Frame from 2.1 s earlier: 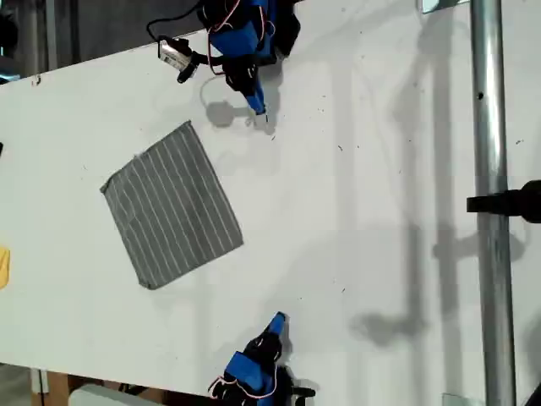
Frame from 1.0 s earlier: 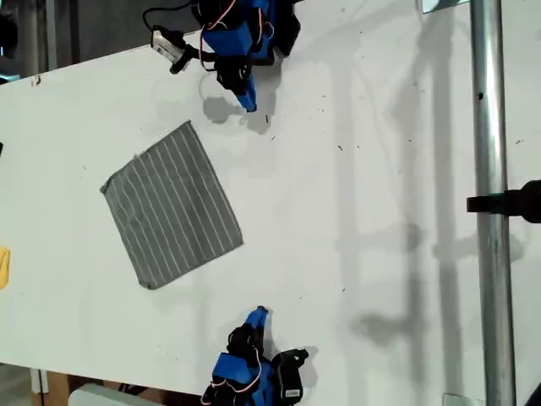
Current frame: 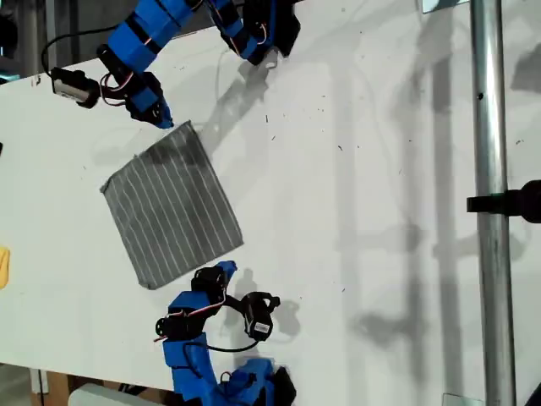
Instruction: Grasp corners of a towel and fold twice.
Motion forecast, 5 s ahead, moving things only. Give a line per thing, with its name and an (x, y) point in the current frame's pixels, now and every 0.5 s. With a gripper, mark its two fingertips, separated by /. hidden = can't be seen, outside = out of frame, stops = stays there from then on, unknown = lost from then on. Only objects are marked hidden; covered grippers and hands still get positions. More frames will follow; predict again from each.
grey striped towel: (172, 206) (172, 206) (172, 206) (173, 205) (173, 204) (173, 204) (173, 204) (177, 213) (198, 221) (209, 223) (207, 224)
robot's left gripper: (232, 257)/(232, 257) (221, 260)/(221, 260) (222, 260)/(222, 260) (221, 261)/(221, 261) (222, 255)/(220, 267) (222, 238)/(216, 258) (235, 244)/(230, 261) (236, 251)/(235, 252) (249, 275)/(249, 276) (276, 284)/(276, 285) (218, 287)/(218, 287)
robot's right gripper: (167, 118)/(167, 118) (161, 119)/(160, 141) (185, 120)/(185, 141) (189, 126)/(189, 131) (191, 130)/(191, 131) (191, 133)/(191, 133) (191, 134)/(192, 135) (192, 140)/(192, 140) (216, 144)/(217, 144) (241, 147)/(241, 147) (184, 160)/(184, 160)

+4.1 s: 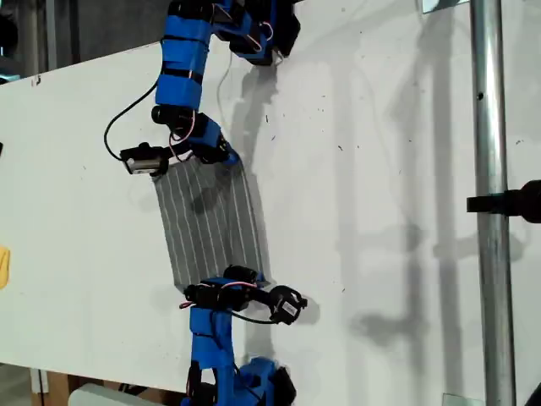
grey striped towel: (211, 222) (208, 223) (206, 224) (204, 225) (207, 223) (207, 222) (206, 222) (206, 222) (206, 222) (206, 223) (213, 197)
robot's left gripper: (260, 281)/(260, 282) (266, 284)/(265, 285) (205, 289)/(205, 290) (210, 284)/(210, 285) (231, 283)/(231, 284) (230, 301)/(226, 327) (243, 328)/(244, 352) (258, 309)/(259, 314) (265, 304)/(265, 308) stops
robot's right gripper: (230, 143)/(230, 144) (226, 151)/(226, 151) (171, 163)/(171, 164) (179, 158)/(179, 159) (208, 156)/(208, 156) (201, 135)/(206, 157) (200, 94)/(197, 124) (229, 97)/(221, 121) (203, 109)/(196, 134) (202, 151)/(197, 175) (208, 156)/(208, 159)

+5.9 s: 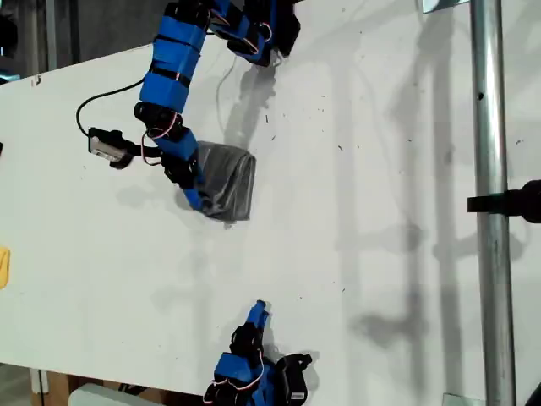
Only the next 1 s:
robot's right gripper: (198, 183)/(195, 200) (222, 134)/(222, 135) (256, 105)/(256, 106)

